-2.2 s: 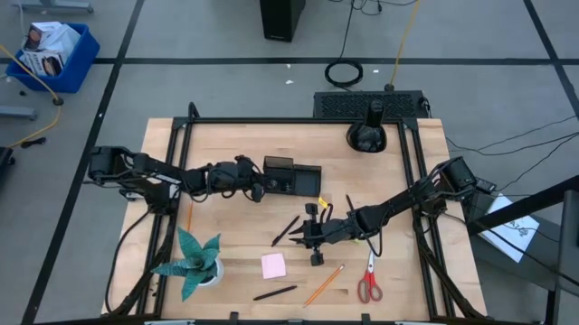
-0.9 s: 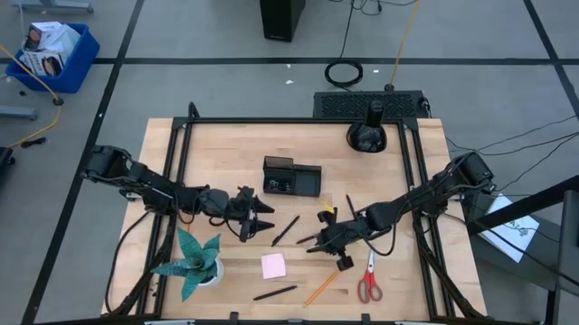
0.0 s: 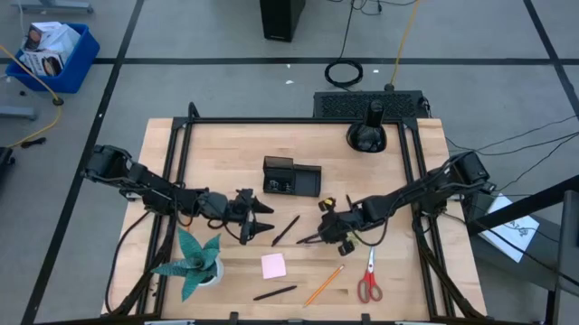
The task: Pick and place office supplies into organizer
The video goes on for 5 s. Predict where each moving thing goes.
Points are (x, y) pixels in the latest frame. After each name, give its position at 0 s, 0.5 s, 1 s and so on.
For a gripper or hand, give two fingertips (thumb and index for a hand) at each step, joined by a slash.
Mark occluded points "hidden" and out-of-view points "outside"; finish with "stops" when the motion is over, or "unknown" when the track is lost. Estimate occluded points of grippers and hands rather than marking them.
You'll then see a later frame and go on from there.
black pen: (313, 237) (313, 237) (313, 237) (310, 233) (302, 230) (297, 230) (295, 228) (293, 225) stops
robot's left gripper: (275, 212)/(275, 227) (276, 208)/(276, 222) (277, 200)/(278, 214) (277, 200)/(278, 213) (276, 214)/(274, 220) (272, 223)/(273, 220) (272, 222)/(274, 219) (278, 227)/(280, 224) (281, 234)/(285, 232) (283, 229)/(286, 228) (285, 226)/(286, 226)
robot's right gripper: (321, 235)/(319, 229) (328, 235)/(325, 229) (329, 233)/(328, 230) (323, 229)/(322, 227) (316, 225)/(316, 223) (310, 223)/(310, 222) (305, 221)/(305, 219) stops

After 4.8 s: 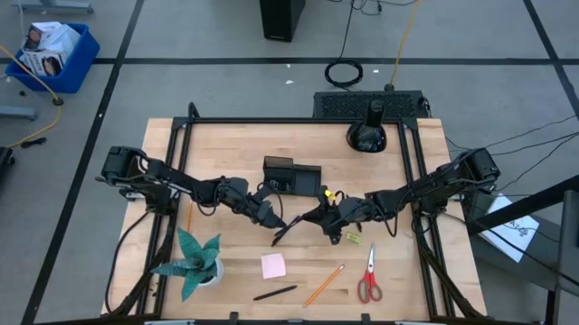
black pen: (289, 226) (289, 226) (289, 225) (289, 224) (289, 223) (291, 219) (292, 203) (296, 195) (298, 190) stops
robot's left gripper: (285, 227)/(286, 226) (285, 227)/(287, 226) (287, 228)/(289, 228) (286, 229)/(287, 229) (286, 228)/(286, 228) (287, 225)/(287, 225) (291, 207)/(291, 208) (293, 198)/(293, 200) stops
robot's right gripper: (303, 218)/(303, 216) (303, 218)/(303, 217) (302, 216)/(301, 214) (301, 216)/(301, 214) (301, 216)/(301, 213) (304, 214)/(303, 208) (312, 212)/(311, 204) (330, 189)/(330, 183) (321, 190)/(321, 181) (310, 188)/(310, 177) (307, 183)/(307, 173)

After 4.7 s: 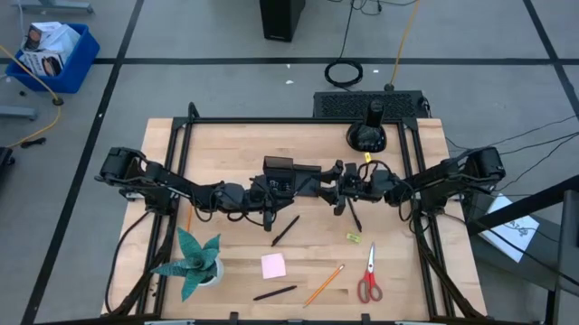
black pen: (299, 190) (298, 190) (298, 190) (298, 190) (297, 189) (297, 189) (296, 188) (294, 186) (294, 178) (290, 172) (287, 167)
robot's left gripper: (294, 199)/(294, 200) (294, 199)/(294, 200) (294, 199)/(294, 200) (294, 198)/(294, 200) (294, 196)/(294, 198) (294, 196)/(295, 198) (289, 193)/(291, 198) (279, 201)/(283, 211) (274, 200)/(275, 212) (250, 197)/(245, 210) (248, 195)/(244, 207)
robot's right gripper: (309, 185)/(310, 175) (305, 182)/(306, 172) (305, 181)/(305, 173) (305, 180)/(305, 175) (299, 180)/(299, 177) (299, 181)/(299, 179) (299, 179)/(299, 178) (299, 179)/(299, 178) (300, 166)/(301, 164) (296, 153)/(297, 152) (284, 152)/(284, 150)

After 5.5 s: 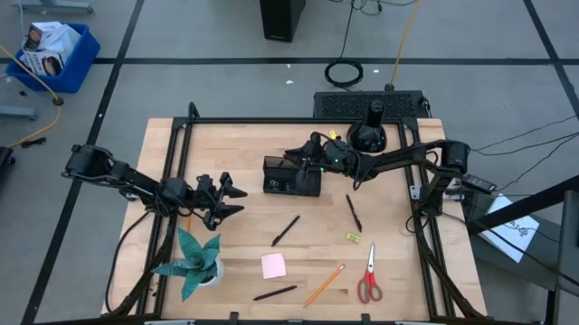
robot's left gripper: (248, 195)/(244, 208) (249, 194)/(245, 206) (251, 193)/(248, 205) (250, 189)/(249, 200) stops
robot's right gripper: (283, 153)/(285, 151) (282, 156)/(284, 151) (290, 187)/(290, 178) (314, 204)/(317, 196) (343, 212)/(347, 206) (348, 225)/(350, 220) (352, 223)/(354, 221) (351, 219)/(353, 217) (347, 219)/(348, 217) (340, 222)/(341, 219) (343, 218)/(348, 210)

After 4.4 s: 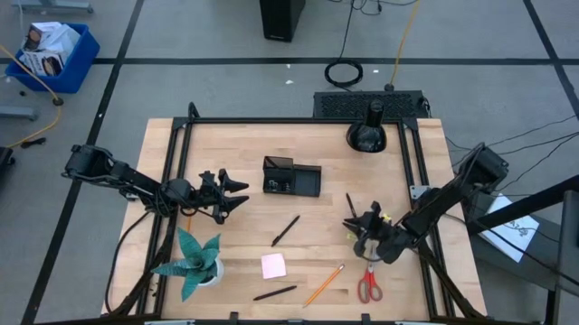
human hand: outside outside outside outside (72, 209)/(78, 235) (84, 134)/(92, 153) (92, 78)/(103, 92) outside outside outside outside
robot's right gripper: (342, 223)/(343, 221) (340, 221)/(344, 213) (346, 215)/(350, 210) (349, 212)/(351, 210) (343, 217)/(343, 217) (337, 215)/(340, 209) (348, 217)/(352, 213) (341, 219)/(345, 214) (343, 219)/(347, 215) (344, 215)/(345, 214) (342, 211)/(343, 210)

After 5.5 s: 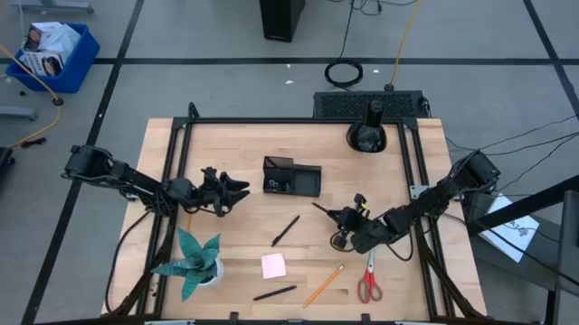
black pen: (328, 212) (316, 208) (312, 205) (309, 203) (308, 203) (308, 203) (308, 203) (308, 203) (304, 203) (303, 192) (309, 184)
robot's left gripper: (251, 184)/(250, 192) (261, 191)/(261, 197) (268, 188)/(269, 194) (282, 188)/(283, 194) (295, 196)/(297, 202) (300, 197)/(302, 203) (300, 196)/(301, 201) (301, 197)/(301, 198) (298, 198)/(298, 199) (295, 186)/(296, 187) (294, 177)/(294, 178)
robot's right gripper: (327, 213)/(328, 212) (315, 208)/(316, 206) (310, 206)/(310, 204) (307, 203)/(308, 202) (307, 203)/(308, 202) (307, 203)/(308, 202) (307, 203)/(308, 202) (306, 205)/(307, 203) (306, 209)/(307, 203) (318, 203)/(321, 196) (333, 203)/(333, 197)

